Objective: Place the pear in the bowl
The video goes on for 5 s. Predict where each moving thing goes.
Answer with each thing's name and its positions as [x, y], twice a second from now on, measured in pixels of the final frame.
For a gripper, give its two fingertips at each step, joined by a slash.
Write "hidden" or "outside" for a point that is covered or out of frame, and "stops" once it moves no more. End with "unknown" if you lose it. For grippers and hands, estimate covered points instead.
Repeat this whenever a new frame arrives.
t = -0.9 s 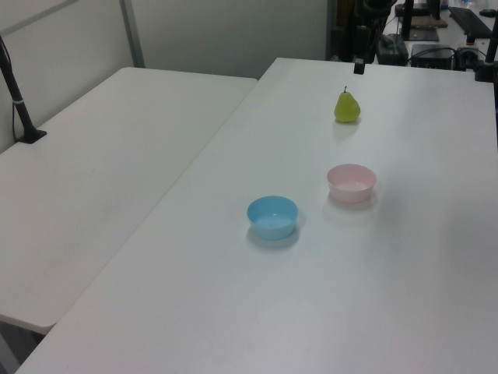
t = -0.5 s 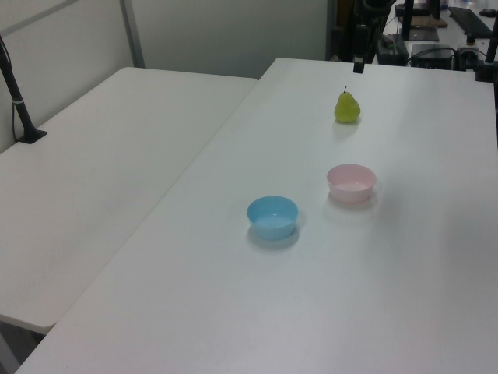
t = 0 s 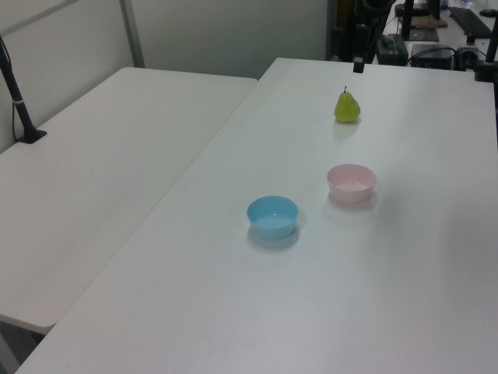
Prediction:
green pear: [347, 108] [347, 108] [347, 108] [347, 108] [347, 108] [347, 108] [347, 108] [345, 105] [346, 83] [350, 59] [348, 65]
gripper: [368, 61]/[358, 72] [368, 52]/[368, 63] [373, 43]/[374, 58] [362, 57]/[359, 72] [354, 79]/[352, 95] [351, 91]/[349, 107] [354, 104]/[353, 114] [352, 102]/[351, 113] [353, 79]/[352, 89] [360, 51]/[361, 61] [350, 57]/[352, 67]

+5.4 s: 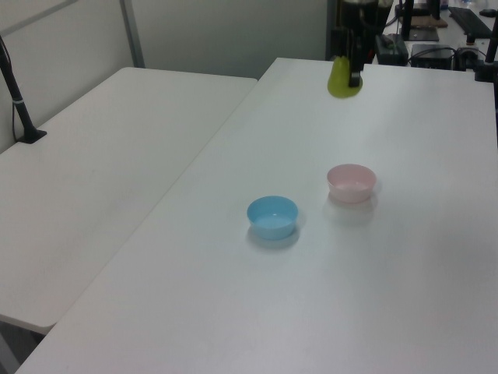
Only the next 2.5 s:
green pear: [345, 79] [344, 128] [347, 156] [345, 174] [347, 177] [352, 179]
gripper: [352, 75]/[354, 86] [351, 126]/[352, 139] [354, 151]/[356, 164] [353, 167]/[354, 181] [353, 165]/[355, 183] [353, 122]/[353, 142]

